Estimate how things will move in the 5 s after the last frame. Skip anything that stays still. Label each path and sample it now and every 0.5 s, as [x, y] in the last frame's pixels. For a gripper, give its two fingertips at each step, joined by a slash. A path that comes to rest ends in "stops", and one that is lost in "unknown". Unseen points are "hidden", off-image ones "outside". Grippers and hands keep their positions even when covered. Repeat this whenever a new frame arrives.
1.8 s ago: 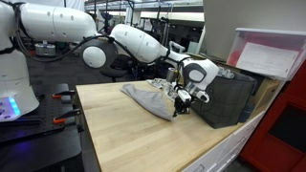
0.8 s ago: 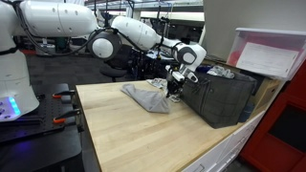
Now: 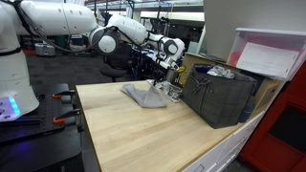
grey cloth: [146, 97] [144, 94] [142, 93] [139, 90] stops
gripper: [154, 85]/[153, 85] [145, 80]/[145, 80] [139, 76]/[138, 76] [133, 71]/[133, 71] [134, 71]/[130, 68] [151, 78]/[142, 72] [159, 89]/[150, 81] [157, 86]/[148, 79] [158, 87]/[149, 80] [166, 90]/[156, 86] [161, 93]/[152, 89]

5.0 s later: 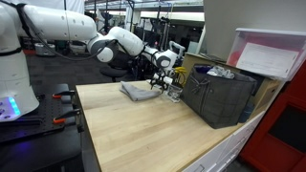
grey cloth: [138, 93] [138, 93] [138, 93] [141, 93] [144, 93] [147, 94] [147, 93] [146, 92] [144, 91] stops
gripper: [161, 93]/[152, 89] [161, 94]/[152, 91] [156, 94]/[152, 92] [158, 92]/[157, 92] [163, 92]/[163, 92] [165, 90]/[164, 90] [162, 86]/[162, 86] [160, 84]/[159, 84] [152, 82]/[151, 82] [146, 81]/[146, 80] [145, 81]/[145, 81]

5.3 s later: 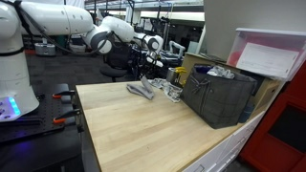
grey cloth: [142, 89] [138, 87] [136, 87] [136, 87] stops
gripper: [142, 78]/[141, 78] [135, 77]/[134, 76] [133, 81]/[130, 80] [137, 81]/[129, 79] [142, 83]/[133, 81] [144, 87]/[140, 86] [141, 85]/[141, 84] [141, 84]/[140, 84] [142, 84]/[142, 84] [143, 82]/[139, 81] [141, 81]/[139, 81]

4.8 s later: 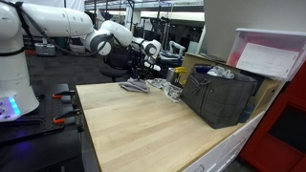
grey cloth: [134, 86] [134, 86] [134, 86] [133, 86] [131, 84] stops
gripper: [143, 81]/[138, 80] [140, 81]/[140, 80] [138, 81]/[138, 81] [137, 81]/[136, 81] [135, 80]/[135, 80] [130, 75]/[130, 74] [132, 79]/[129, 76] [146, 80]/[138, 74] [152, 81]/[143, 77] [147, 87]/[139, 82] [141, 91]/[135, 87]

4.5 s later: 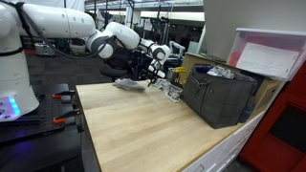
grey cloth: [129, 85] [130, 85] [131, 86] [134, 87] [142, 91] [148, 95] [151, 96] stops
gripper: [148, 86]/[139, 81] [142, 91]/[135, 87] [139, 90]/[137, 89] [144, 92]/[143, 91] [151, 97]/[150, 96] [158, 102]/[156, 101] [167, 101]/[160, 96] [169, 91]/[161, 85] [161, 86]/[154, 79] [152, 88]/[146, 81] [144, 92]/[140, 88]

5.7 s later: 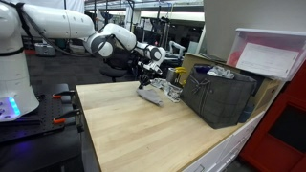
gripper: [140, 89]/[140, 89] [143, 86]/[141, 84] [153, 81]/[146, 78] [158, 75]/[150, 72] [161, 65]/[151, 63] [159, 56]/[149, 54] [159, 47]/[149, 43] [158, 35]/[148, 31] [152, 20]/[141, 15] [145, 5]/outside outside

